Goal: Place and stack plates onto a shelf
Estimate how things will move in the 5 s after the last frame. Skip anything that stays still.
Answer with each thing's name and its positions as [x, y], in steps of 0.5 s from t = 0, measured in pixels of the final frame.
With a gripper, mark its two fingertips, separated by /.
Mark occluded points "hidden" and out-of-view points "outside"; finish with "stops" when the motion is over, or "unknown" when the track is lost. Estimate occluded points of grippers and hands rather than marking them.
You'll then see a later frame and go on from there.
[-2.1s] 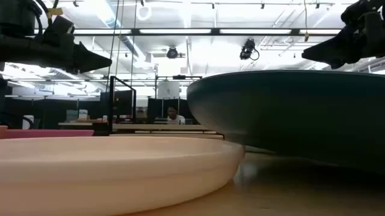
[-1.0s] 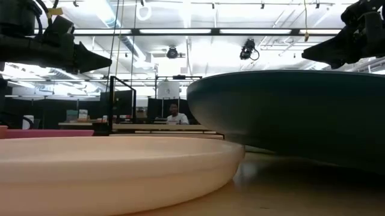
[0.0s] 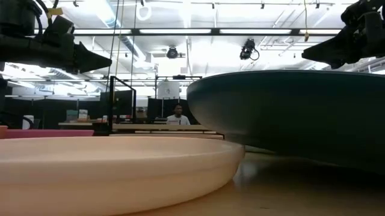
peach plate: [105, 171] [105, 171] [105, 171] [105, 171] [105, 171] [105, 171] [105, 164] [104, 157] [95, 77] [91, 100] [96, 106]
dark green plate: [307, 116] [307, 116] [307, 116] [307, 116] [307, 116] [307, 116] [308, 115] [310, 113] [316, 90] [292, 155] [292, 155]
orange plate: [166, 143] [166, 143] [166, 143] [166, 143] [166, 143] [166, 143] [166, 143] [166, 143] [161, 143] [145, 142] [145, 142]
robot's left gripper: [110, 64]/[111, 63] [110, 64]/[111, 63] [110, 57]/[111, 52] [108, 41]/[104, 37] [106, 36]/[101, 29] [113, 30]/[105, 21] [124, 70]/[109, 59] [149, 104]/[135, 103] [126, 143]/[108, 151] [114, 130]/[95, 137] [116, 110]/[91, 106]
robot's right gripper: [303, 54]/[301, 56] [303, 54]/[301, 56] [305, 35]/[302, 39] [314, 0]/[308, 8] [294, 40]/[291, 44] [280, 56]/[277, 60] [269, 62]/[267, 65] [265, 61]/[263, 64] stops

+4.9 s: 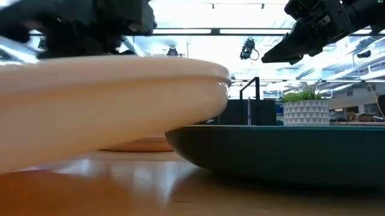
peach plate: [96, 105] [96, 109] [87, 113] [79, 116] [72, 113] [70, 158] [69, 170] stops
dark green plate: [292, 155] [292, 155] [292, 156] [292, 157] [292, 157] [306, 156] [310, 156] stops
pale green plate: hidden hidden hidden hidden hidden hidden hidden hidden hidden [252, 112] [217, 95]
robot's left gripper: [120, 113]/[98, 111] [124, 96]/[97, 83] [75, 153]/[48, 149] [53, 139]/[26, 137] [93, 131]/[70, 126] [74, 134]/[49, 132] [136, 110]/[126, 114] [157, 89]/[146, 91] [160, 64]/[150, 60] [167, 42]/[157, 35] [151, 53]/[145, 52]
robot's right gripper: [264, 58]/[262, 61] [264, 58]/[262, 61] [270, 51]/[265, 54] [272, 49]/[267, 53] [284, 61]/[278, 65] [285, 57]/[278, 62] [325, 114]/[314, 114] [334, 144]/[321, 139] [331, 146]/[329, 146] [287, 111]/[286, 111] [229, 94]/[229, 94]

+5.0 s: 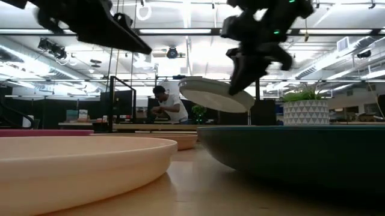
pale green plate: [217, 95] [200, 96] [215, 115] [218, 119] stops
orange plate: [145, 142] [145, 142] [145, 142] [145, 142] [145, 142] [145, 142] [145, 142] [145, 142] [145, 142] [154, 137] [164, 132]
robot's left gripper: [151, 53]/[145, 52] [149, 65]/[145, 67] [134, 66]/[131, 68] [131, 68]/[128, 69] [130, 69]/[127, 71] [130, 70]/[127, 71] [130, 70]/[126, 71] [105, 89]/[96, 88] [103, 70]/[94, 66] [100, 53]/[91, 47] [101, 54]/[92, 48]
robot's right gripper: [229, 94]/[229, 94] [208, 97]/[208, 96] [216, 115]/[216, 115] [219, 121]/[219, 121] [218, 121]/[218, 121] [220, 119]/[219, 116] [214, 110]/[213, 107] [199, 101]/[195, 99] [192, 115]/[186, 112] [192, 140]/[184, 136] [193, 146]/[192, 145]

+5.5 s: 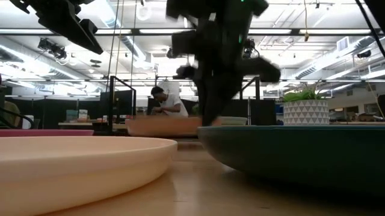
orange plate: [173, 127] [188, 85] [208, 100] [216, 112] [217, 116] [217, 117] stops
robot's left gripper: [102, 52]/[93, 46] [107, 48]/[98, 43] [104, 57]/[95, 53] [106, 55]/[98, 51] [107, 55]/[98, 50] [129, 40]/[123, 38] [131, 43]/[126, 43] [129, 46]/[124, 45] [128, 46]/[123, 44] [130, 43]/[125, 41] [130, 42]/[126, 40]
robot's right gripper: [207, 124]/[207, 124] [204, 84]/[204, 84] [213, 99]/[213, 99] [220, 113]/[220, 113] [220, 117]/[219, 116] [215, 105]/[215, 104] [213, 109]/[213, 108] [230, 103]/[229, 102] [284, 98]/[281, 96] [324, 114]/[322, 112] [333, 134]/[331, 130]

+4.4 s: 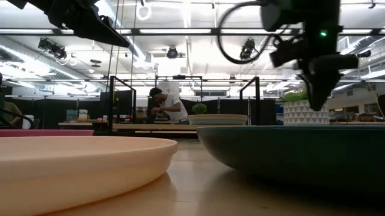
blue plate: hidden hidden hidden [300, 119] [257, 108] [188, 80] [184, 83] [183, 75] [181, 72] [174, 70] [161, 77]
robot's left gripper: [129, 45]/[124, 43] [131, 42]/[126, 40] [130, 42]/[125, 40] [130, 42]/[126, 40] [131, 42]/[126, 39] [117, 26]/[110, 22] [139, 52]/[131, 63] [154, 52]/[146, 70] [153, 60]/[147, 71] [150, 63]/[146, 69] [146, 69]/[145, 73]
robot's right gripper: [317, 111]/[315, 109] [334, 131]/[332, 128] [331, 139]/[330, 137] [317, 125]/[317, 125] [272, 99]/[272, 99] [204, 79]/[203, 79] [207, 76]/[206, 76] [207, 65]/[206, 65] [204, 63]/[203, 63] [198, 58]/[194, 59] [203, 31]/[202, 30]

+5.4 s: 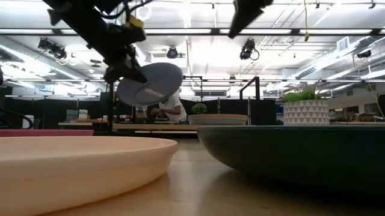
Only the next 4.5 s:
blue plate: [150, 85] [155, 103] [157, 113] [156, 118] stops
robot's left gripper: [146, 78]/[146, 81] [152, 99]/[151, 102] [154, 104]/[153, 111] [156, 104]/[155, 111] [139, 101]/[137, 105] [106, 113]/[105, 111] [93, 103]/[96, 103] [82, 120]/[88, 123] [66, 131]/[72, 137] [53, 144]/[55, 147]
robot's right gripper: [231, 39]/[230, 38] [243, 48]/[242, 48] [242, 48]/[241, 48] [243, 49]/[241, 49] [244, 69]/[242, 67] [244, 81]/[241, 79] [252, 80]/[248, 77] [265, 88]/[260, 85] stops

